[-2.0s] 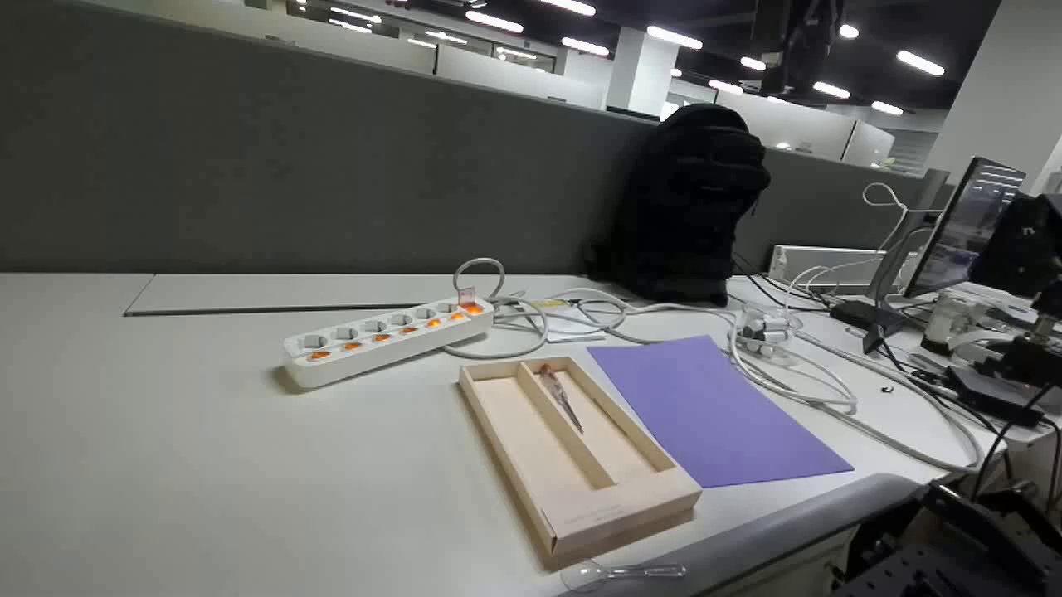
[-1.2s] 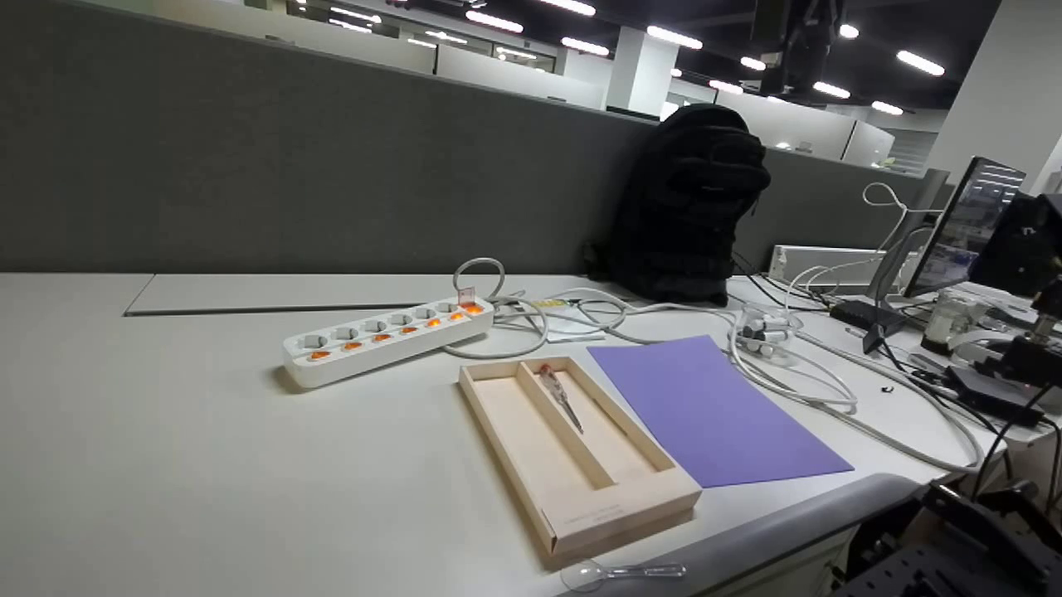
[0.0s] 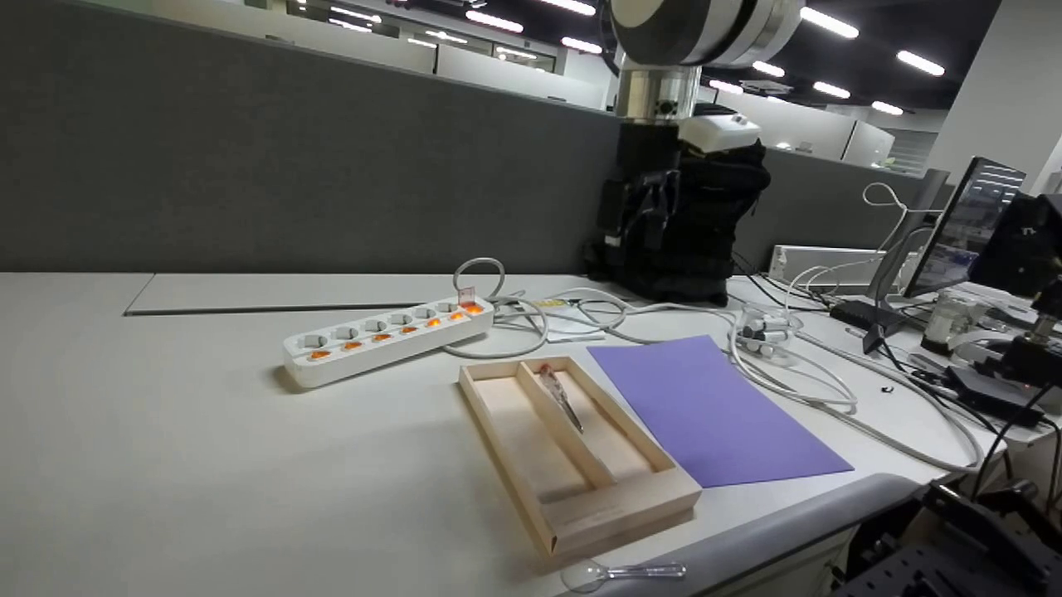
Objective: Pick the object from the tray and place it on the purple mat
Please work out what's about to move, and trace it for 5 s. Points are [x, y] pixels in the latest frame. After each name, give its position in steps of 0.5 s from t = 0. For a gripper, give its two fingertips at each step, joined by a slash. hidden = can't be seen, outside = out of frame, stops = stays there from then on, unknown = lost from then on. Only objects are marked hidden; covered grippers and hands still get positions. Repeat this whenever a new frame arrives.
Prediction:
gripper: [649, 247]/[616, 262] [629, 314]/[598, 334] [627, 322]/[597, 344] [603, 332]/[593, 360] [587, 340]/[590, 370] [577, 365]/[583, 399] [565, 373]/[568, 409] [575, 375]/[576, 411] [575, 379]/[576, 414] [575, 391]/[574, 407] [567, 397]/[567, 399]

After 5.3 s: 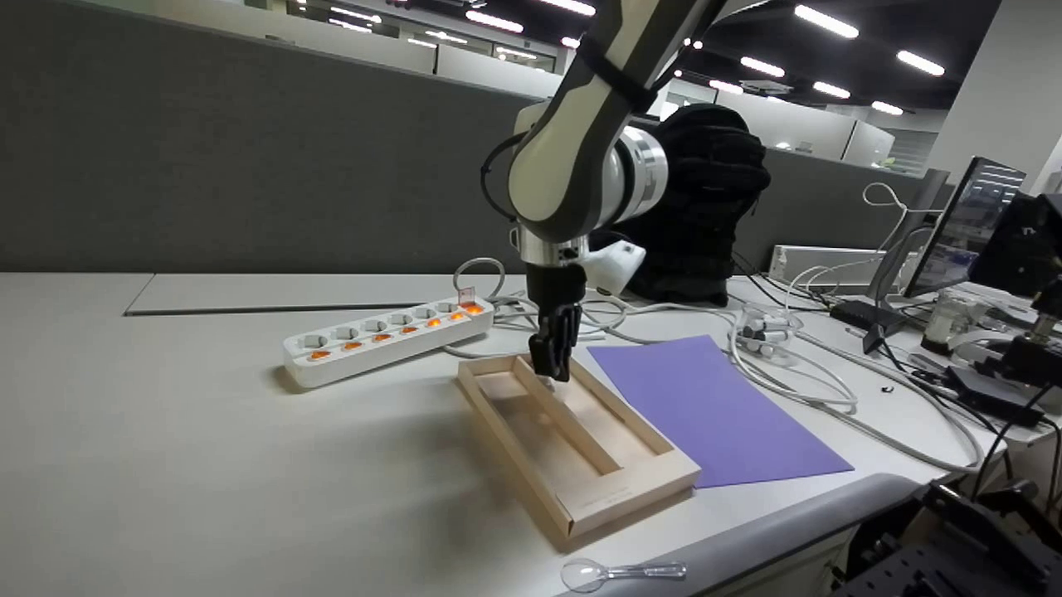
gripper: [560, 381]/[559, 383] [571, 364]/[559, 378] [583, 346]/[554, 371] [579, 348]/[542, 371] [573, 354]/[541, 371] [568, 354]/[539, 368] [572, 343]/[531, 361] [569, 350]/[543, 361] [571, 350]/[539, 362] [564, 354]/[533, 365] [555, 359]/[535, 365]

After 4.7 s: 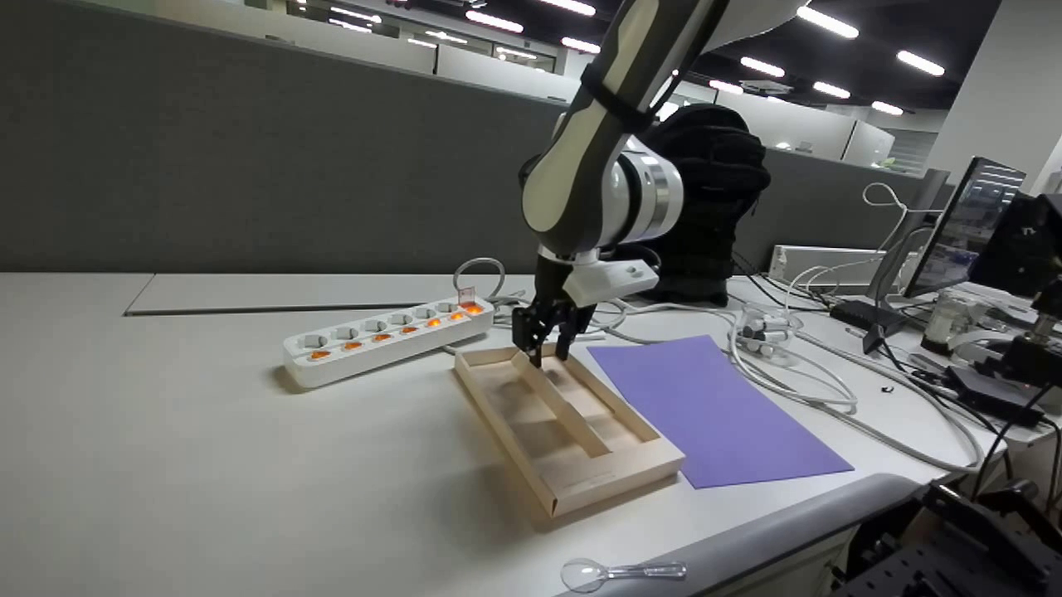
gripper: [560, 357]/[535, 365] [559, 356]/[533, 364] [576, 349]/[532, 357] [572, 353]/[538, 359] [555, 352]/[543, 354] [532, 357]/[527, 358] [539, 360]/[512, 367] [549, 362]/[506, 372] [538, 373]/[516, 379] [541, 364]/[506, 375] [545, 353]/[504, 365]

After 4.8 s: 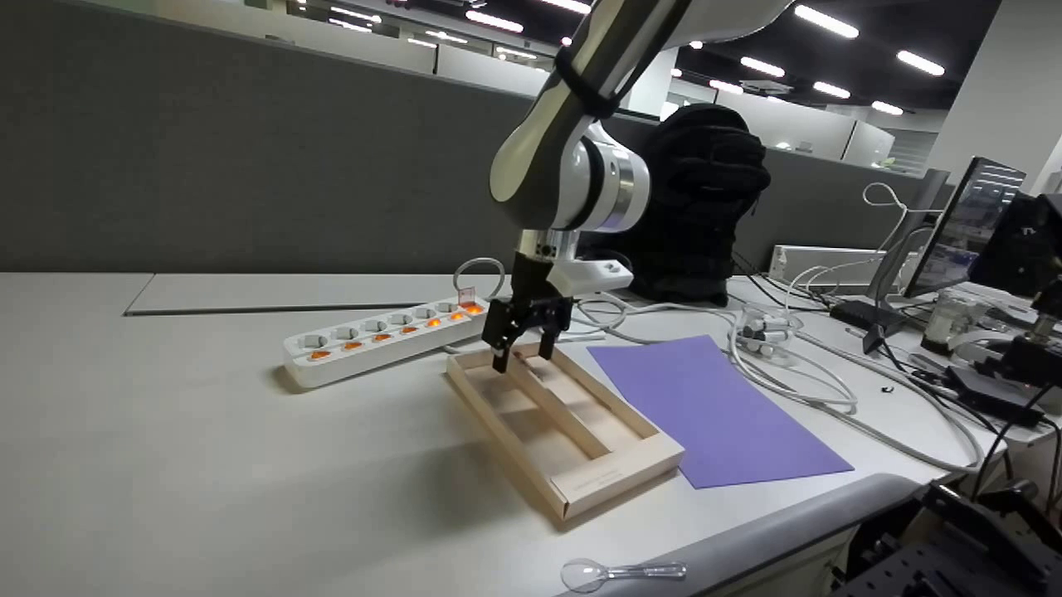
clear screwdriver with red cap: [538, 376] [538, 376] [538, 376] [538, 376] [540, 375] [540, 376] [542, 383] [547, 389] [549, 371] [549, 336] [590, 308]
gripper: [542, 357]/[502, 370] [552, 346]/[521, 355] [547, 349]/[536, 352] [556, 356]/[530, 364] [545, 365]/[539, 367] [548, 364]/[537, 368] [559, 368]/[528, 379] [554, 373]/[530, 383] [541, 374]/[533, 377] [529, 348]/[521, 351] [584, 299]/[575, 301]

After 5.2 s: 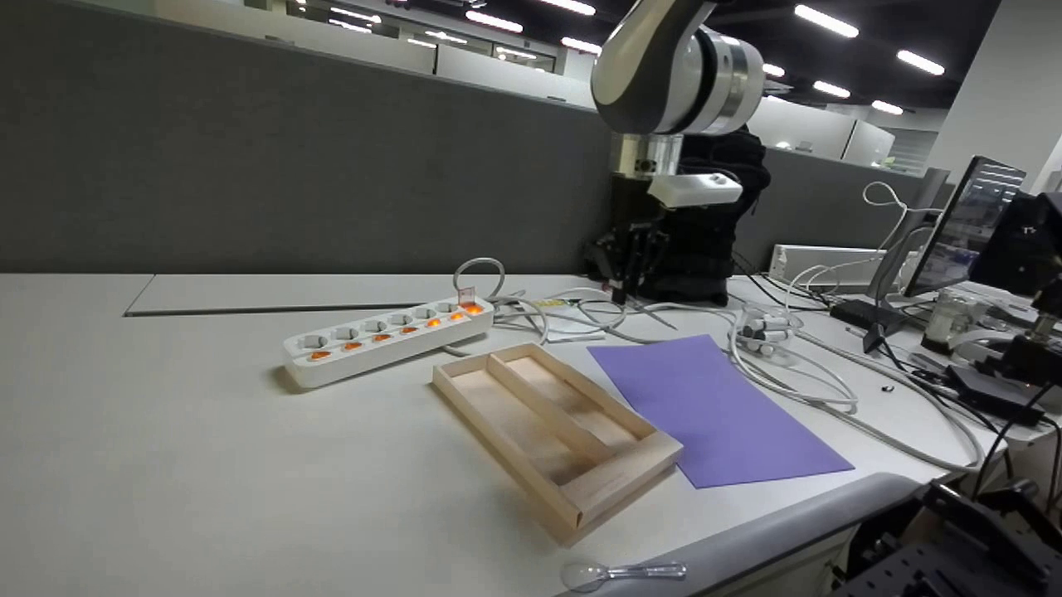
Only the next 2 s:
clear screwdriver with red cap: [631, 302] [691, 339] [693, 360] [680, 376] [669, 390]
gripper: [627, 300]/[619, 302] [696, 336]/[687, 338] [693, 367]/[683, 368] [671, 379]/[660, 379] [663, 376]/[627, 376]

